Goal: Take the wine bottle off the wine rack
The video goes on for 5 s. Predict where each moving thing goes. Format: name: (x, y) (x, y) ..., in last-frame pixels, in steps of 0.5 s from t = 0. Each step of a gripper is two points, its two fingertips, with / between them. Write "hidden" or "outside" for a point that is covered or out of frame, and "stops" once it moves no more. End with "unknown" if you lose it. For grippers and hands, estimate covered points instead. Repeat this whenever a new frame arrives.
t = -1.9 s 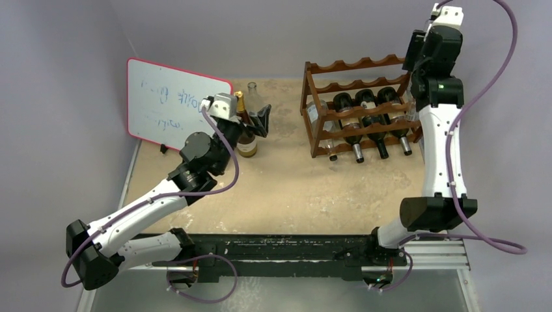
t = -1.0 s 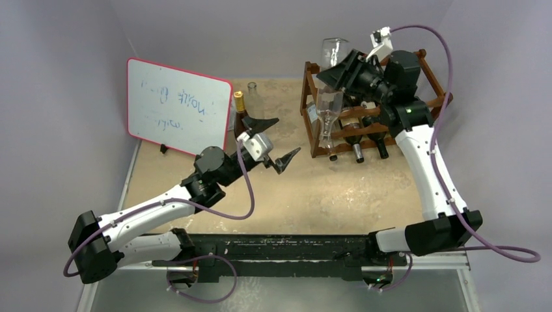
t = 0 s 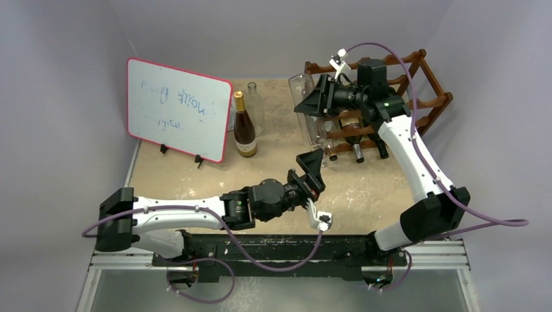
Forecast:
clear empty glass bottle: (309, 114) (307, 118) (308, 121) (307, 131) (286, 143) (273, 140) (273, 128) stops
robot's left gripper: (323, 151)/(317, 169) (337, 149)/(328, 157) (337, 152)/(333, 155) (337, 151)/(336, 156) (312, 146)/(317, 153) (288, 124)/(295, 130) (290, 105)/(298, 108) (275, 95)/(283, 96) (272, 98)/(280, 99) (268, 100)/(276, 101) (263, 99)/(282, 100)
robot's right gripper: (295, 109)/(304, 112) (292, 116)/(300, 118) (294, 117)/(303, 119) (296, 124)/(310, 125) (305, 107)/(325, 108) (319, 97)/(340, 96) (330, 109)/(354, 107) (350, 107)/(378, 103) (355, 114)/(386, 110) (355, 117)/(385, 113) (353, 119)/(382, 115)

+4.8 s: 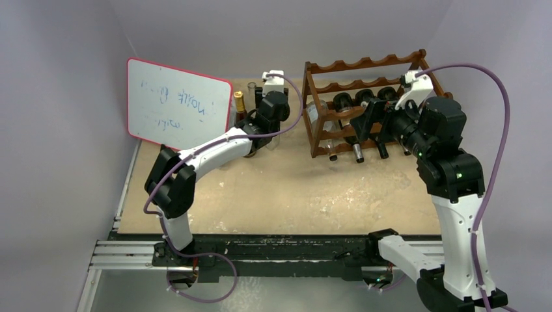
dark wine bottle with tan label: (349, 123) (349, 123) (349, 123) (349, 123) (347, 116) (344, 109) stops
dark wine bottle with white label: (373, 120) (373, 120) (373, 120) (373, 120) (370, 114) (368, 109) stops
wooden wine rack: (371, 104) (371, 104) (371, 104) (371, 104) (369, 98) (368, 92) stops
clear bottle with dark cap: (324, 126) (324, 126) (324, 126) (324, 126) (323, 119) (321, 113) stops
robot's left gripper: (266, 100)/(279, 101) (264, 87)/(287, 89) (237, 75)/(265, 80) (229, 91)/(259, 97) (222, 91)/(251, 94) (221, 91)/(250, 94) (222, 92)/(251, 95) stops
robot's right gripper: (353, 119)/(382, 115) (349, 120)/(378, 117) (332, 136)/(356, 135) (316, 127)/(334, 126) (306, 116)/(315, 116) (300, 103)/(309, 104) (324, 124)/(341, 124) (340, 137)/(353, 142) (338, 139)/(348, 145) (339, 133)/(347, 139) (339, 134)/(344, 138)

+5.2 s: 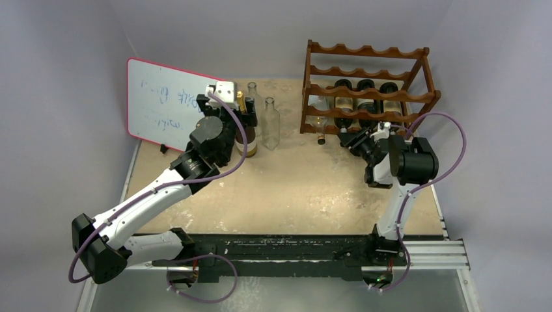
dark wine bottle with tan label: (343, 108) (343, 108) (343, 110) (343, 116) (344, 124) (347, 133) (348, 140) (351, 146) (351, 155) (340, 161) (320, 171)
robot's left gripper: (222, 96)/(252, 98) (220, 97)/(250, 98) (220, 96)/(250, 98) (221, 96)/(251, 98) (227, 98)/(258, 103) (248, 100)/(277, 112) (263, 101)/(290, 115) (267, 106)/(294, 119) (273, 113)/(300, 128) (305, 137)/(323, 165) (320, 160)/(332, 188)
robot's right gripper: (339, 133)/(344, 137) (340, 134)/(343, 137) (341, 137)/(343, 140) (342, 142)/(344, 144) (346, 148)/(349, 151) (351, 156)/(355, 159) (354, 162)/(359, 165) (357, 166)/(362, 169) (360, 173)/(366, 176) (356, 172)/(362, 174) (339, 169)/(344, 170)

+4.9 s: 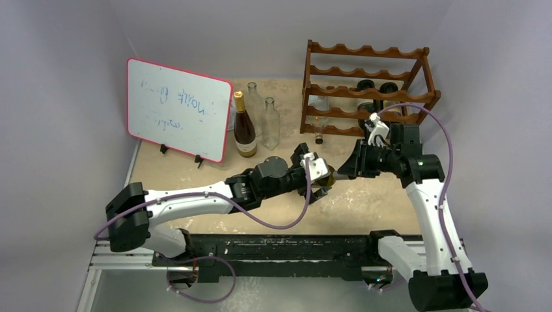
dark wine bottle with tan label: (321, 172) (314, 168) (307, 168) (284, 166) (249, 158) (233, 155) (238, 151) stops
robot's left gripper: (319, 158)/(331, 187) (326, 160)/(338, 186) (327, 165)/(331, 175) (308, 154)/(313, 161) (248, 134)/(256, 135) (222, 127)/(231, 126) (225, 125)/(233, 124) (221, 127)/(242, 125) (221, 111)/(247, 117) (219, 106)/(247, 113) (214, 84)/(246, 89)
robot's right gripper: (340, 170)/(345, 170) (329, 168)/(334, 168) (323, 166)/(328, 166) (343, 116)/(369, 120) (366, 116)/(394, 126) (374, 121)/(404, 127) (373, 122)/(404, 127) (373, 122)/(404, 127) (368, 122)/(398, 127) (342, 134)/(366, 142) (355, 139)/(374, 151)

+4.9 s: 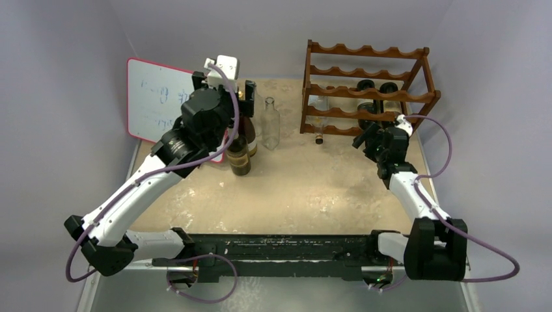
robot's left gripper: (218, 83)/(249, 89) (173, 103)/(208, 101) (192, 107)/(227, 111) stops
robot's right gripper: (355, 139)/(374, 151) (360, 135)/(377, 147) (362, 137)/(376, 147) (363, 134)/(371, 144) (362, 132)/(368, 141) (364, 135)/(366, 138) (366, 133)/(368, 136) (367, 139)/(369, 142) (368, 142)/(372, 145) (366, 140)/(374, 147) (363, 138)/(370, 145)

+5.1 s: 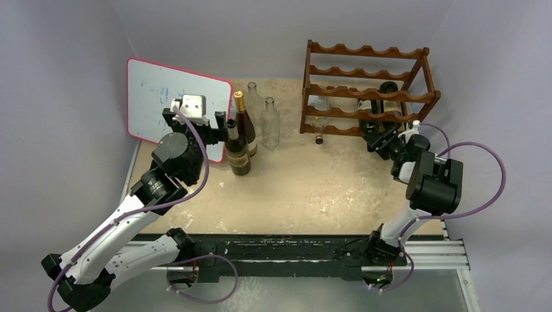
dark wine bottle with white label: (369, 117) (369, 117) (368, 119) (369, 130) (370, 141) (371, 148) (365, 151) (352, 157) (334, 161) (322, 163) (312, 166)
robot's left gripper: (192, 109)/(223, 111) (197, 110)/(230, 114) (197, 110)/(230, 114) (197, 110)/(230, 114) (197, 110)/(230, 114) (200, 110)/(233, 114) (205, 110)/(237, 116) (218, 111)/(248, 120) (255, 123)/(277, 139) (298, 151)/(313, 174) (316, 168)/(322, 197)
robot's right gripper: (364, 136)/(370, 142) (363, 134)/(368, 140) (364, 138)/(367, 141) (365, 147)/(368, 150) (367, 159)/(371, 163) (368, 165)/(372, 169) (366, 168)/(370, 172) (358, 173)/(363, 176) (346, 178)/(351, 180) (338, 182)/(343, 182) (332, 181)/(337, 181)

